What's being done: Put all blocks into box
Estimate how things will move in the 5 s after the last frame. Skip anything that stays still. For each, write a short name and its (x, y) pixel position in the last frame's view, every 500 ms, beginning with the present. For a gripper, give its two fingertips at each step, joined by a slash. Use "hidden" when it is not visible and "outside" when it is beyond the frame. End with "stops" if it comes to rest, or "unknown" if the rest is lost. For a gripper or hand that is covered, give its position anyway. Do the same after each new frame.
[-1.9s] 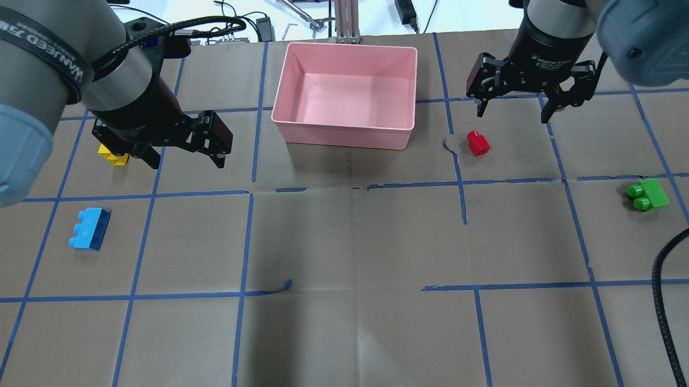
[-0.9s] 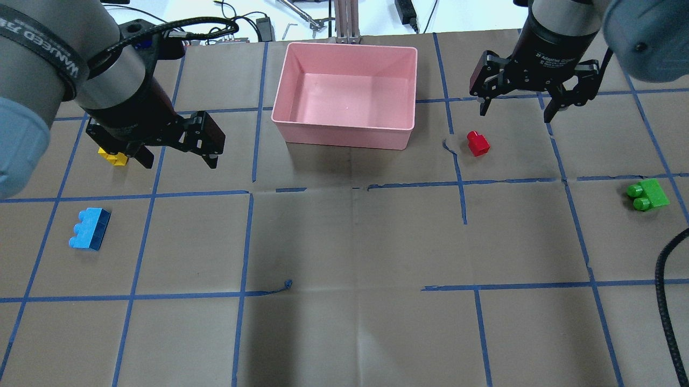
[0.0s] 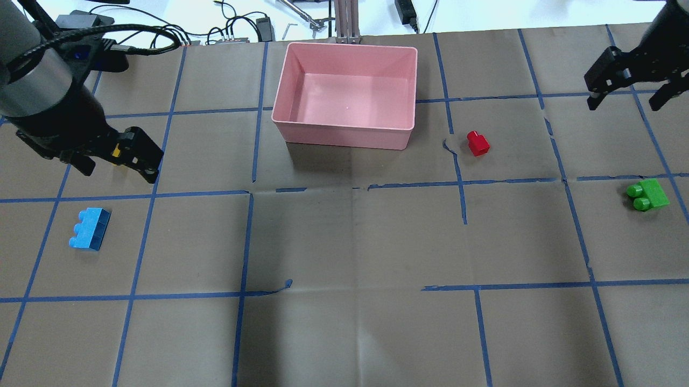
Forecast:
green block: (647, 195) (647, 195) (647, 195) (647, 195) (647, 195) (647, 195) (648, 195) (651, 195) (653, 192) (666, 167) (673, 134)
robot's left gripper: (94, 171)/(152, 177) outside/(53, 192) outside/(29, 202) (18, 203)/(55, 204) (44, 218)/(80, 217) (63, 221)/(97, 219) (68, 214)/(103, 213) (70, 215)/(104, 214) (76, 219)/(109, 218) (84, 221)/(108, 220) (85, 209)/(108, 207)
robot's right gripper: (593, 107)/(651, 108) outside outside (659, 188)/outside (639, 200)/(677, 194) (634, 201)/(671, 195) (633, 201)/(668, 196) (638, 201)/(663, 197) (639, 197)/(664, 193) (651, 173)/(677, 169) (654, 128)/(683, 125)

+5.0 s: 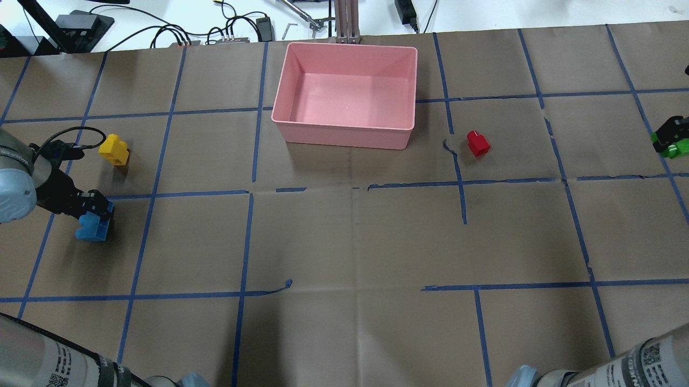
blue block: (95, 221) (103, 187) (165, 145) (252, 93) (319, 61) (332, 87) stops
green block: (674, 141) (660, 92) (620, 80) (573, 76) (557, 80) (545, 79) (488, 76) (432, 74) (383, 88) (377, 106) (377, 117)
robot's left gripper: (85, 211)/(108, 209) (100, 174)/(123, 171) (176, 125)/(200, 116) (266, 75)/(287, 60) (307, 59)/(327, 42) (307, 73)/(335, 49) (264, 74)/(295, 52) (169, 93)/(206, 84) (67, 128)/(105, 129) (51, 144)/(87, 147) (73, 144)/(107, 143)
robot's right gripper: (655, 132)/(683, 128) (634, 91)/(665, 90) (582, 80)/(616, 82) (538, 81)/(572, 85) (534, 83)/(567, 88) (534, 83)/(567, 87) (496, 73)/(528, 77) (408, 76)/(436, 81) (366, 90)/(391, 95) (359, 86)/(395, 93) (372, 72)/(412, 79)

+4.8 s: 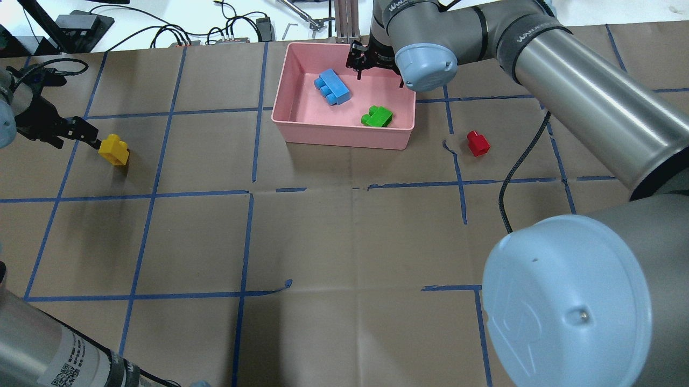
yellow block: (113, 151) (113, 151) (113, 151) (113, 147) (128, 128) (199, 98) (271, 68) (304, 81) (301, 112) stops
red block: (478, 143) (478, 143) (478, 143) (478, 143) (478, 143) (478, 143) (478, 143) (478, 143) (479, 141) (483, 121) (487, 94)
robot's left gripper: (62, 145)/(97, 145) (86, 147)/(120, 144) (91, 154)/(124, 150) (100, 154)/(119, 152) (109, 127)/(122, 124) (200, 88)/(213, 81) (286, 58)/(298, 49) (300, 67)/(320, 53) (268, 74)/(300, 57) (236, 75)/(276, 63) (215, 74)/(261, 68)
robot's right gripper: (362, 78)/(400, 86) (404, 66)/(448, 72) (444, 78)/(490, 78) (465, 111)/(508, 106) (459, 129)/(496, 118) (453, 134)/(487, 124) (457, 141)/(490, 133) (459, 144)/(486, 138) (466, 141)/(478, 139) (471, 117)/(483, 115) (479, 71)/(492, 70)

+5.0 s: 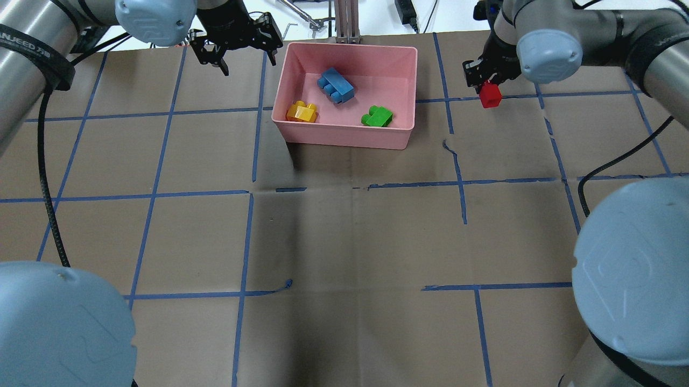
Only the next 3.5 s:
red block: (490, 95) (450, 92) (410, 90) (380, 88) stops
robot's left gripper: (218, 74)/(263, 67) (177, 86)/(229, 84) (161, 134)/(218, 133) (144, 169)/(203, 169) (142, 160)/(201, 161) (149, 156)/(207, 156) stops
robot's right gripper: (479, 75)/(492, 73) (444, 45)/(458, 45) (383, 56)/(396, 57) (372, 74)/(391, 76) (370, 54)/(410, 59) (419, 46)/(468, 47) (477, 78)/(535, 77) (482, 117)/(541, 118)

